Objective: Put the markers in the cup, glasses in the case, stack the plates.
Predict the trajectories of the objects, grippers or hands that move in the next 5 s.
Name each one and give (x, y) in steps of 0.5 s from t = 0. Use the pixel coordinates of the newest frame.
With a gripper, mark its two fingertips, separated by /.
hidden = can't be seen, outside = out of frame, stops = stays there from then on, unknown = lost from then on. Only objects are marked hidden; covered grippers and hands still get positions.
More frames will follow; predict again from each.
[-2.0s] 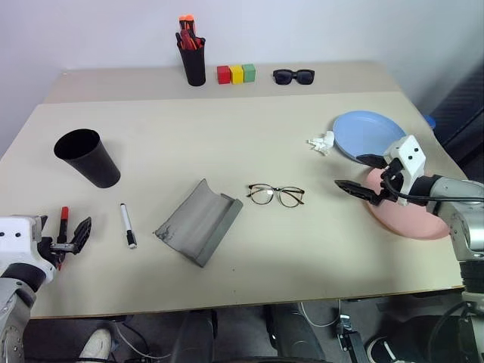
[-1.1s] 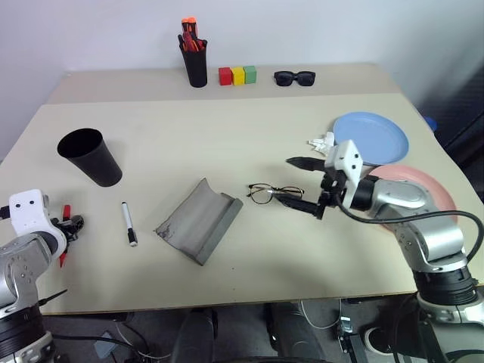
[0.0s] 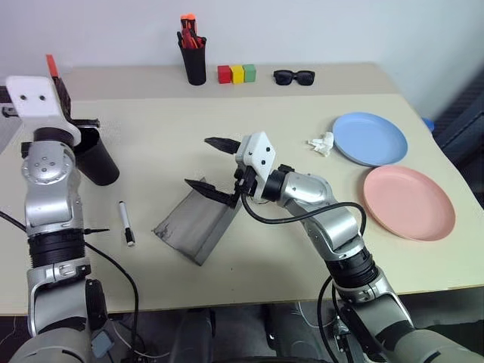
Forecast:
red marker: (62, 95) (75, 116) (97, 158) (97, 158) (97, 158) (97, 158) (97, 158) hidden hidden (96, 154) (96, 154)
white marker with black cap: (128, 225) (128, 225) (128, 225) (128, 225) (125, 223) (64, 62) (70, 110) hidden (84, 157) stops
gray glasses case: (199, 222) (199, 222) (199, 222) (199, 222) (199, 222) (199, 222) (199, 222) (199, 222) (199, 222) (201, 221) (209, 211)
left gripper: (54, 80)/(60, 78) (62, 91)/(73, 89) (66, 113)/(97, 111) (110, 208)/(146, 206) (121, 201)/(131, 199) (48, 26)/(60, 23) (58, 82)/(64, 80) (90, 101)/(104, 102) (157, 143)/(178, 157) (207, 227)/(222, 249) (209, 231)/(213, 239)
right gripper: (204, 140)/(185, 180) (209, 138)/(189, 176) (210, 142)/(191, 179) (211, 146)/(193, 184) (213, 149)/(194, 186) (213, 151)/(196, 189) (212, 151)/(195, 189) (220, 153)/(205, 191) (252, 157)/(239, 194) (288, 158)/(276, 193) (281, 160)/(270, 196)

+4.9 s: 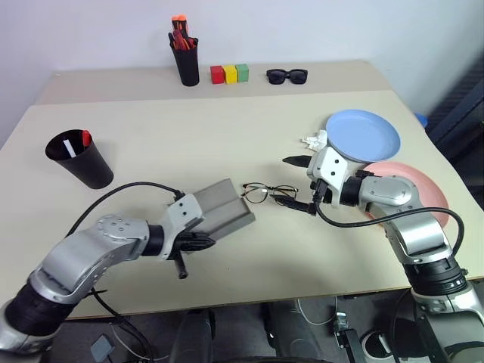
gray glasses case: (211, 216) (199, 195) (199, 195) (199, 195) (199, 195) (199, 195) (199, 195) (199, 195) (205, 209) (213, 225) (216, 232)
thin-framed eyeglasses: (276, 195) (276, 195) (275, 192) (273, 189) (242, 176) (197, 190) (197, 202) (200, 204) hidden hidden hidden
blue plate: (370, 138) (370, 138) (370, 138) (370, 138) (370, 138) (370, 138) (370, 138) (370, 138) (370, 138) (370, 138) (377, 146)
left gripper: (211, 237)/(216, 243) (199, 207)/(200, 225) (188, 203)/(198, 228) (177, 199)/(196, 228) (146, 189)/(172, 214) (120, 201)/(150, 222) (125, 188)/(147, 202) (164, 157)/(173, 161) (183, 170)/(187, 173) (194, 194)/(198, 199) (198, 189)/(202, 195)
right gripper: (282, 160)/(271, 196) (277, 162)/(265, 197) (276, 169)/(267, 196) (275, 178)/(270, 191) (247, 168)/(244, 172) (201, 181)/(199, 186) (194, 172)/(193, 206) (235, 169)/(231, 210) (279, 158)/(269, 190) (321, 145)/(305, 164) (358, 155)/(349, 165)

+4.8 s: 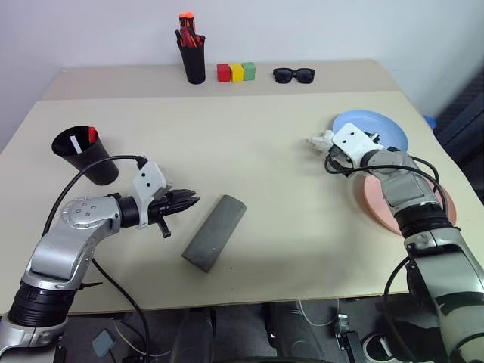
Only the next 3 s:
blue plate: (370, 138) (387, 160) (405, 182) (409, 200) stops
crumpled white tissue: (322, 143) (322, 143) (322, 143) (322, 143) (329, 138) (366, 158) (406, 197)
left gripper: (196, 193)/(200, 199) (201, 184)/(205, 190) (206, 176)/(211, 180) (204, 174)/(209, 179) (194, 175)/(199, 179) (197, 174)/(202, 178) (203, 174)/(207, 178)
right gripper: (350, 146)/(340, 155) (371, 170)/(362, 181) (391, 193)/(384, 207) (354, 149)/(338, 167) (337, 136)/(325, 145) (370, 156)/(362, 161) (410, 190)/(396, 198)

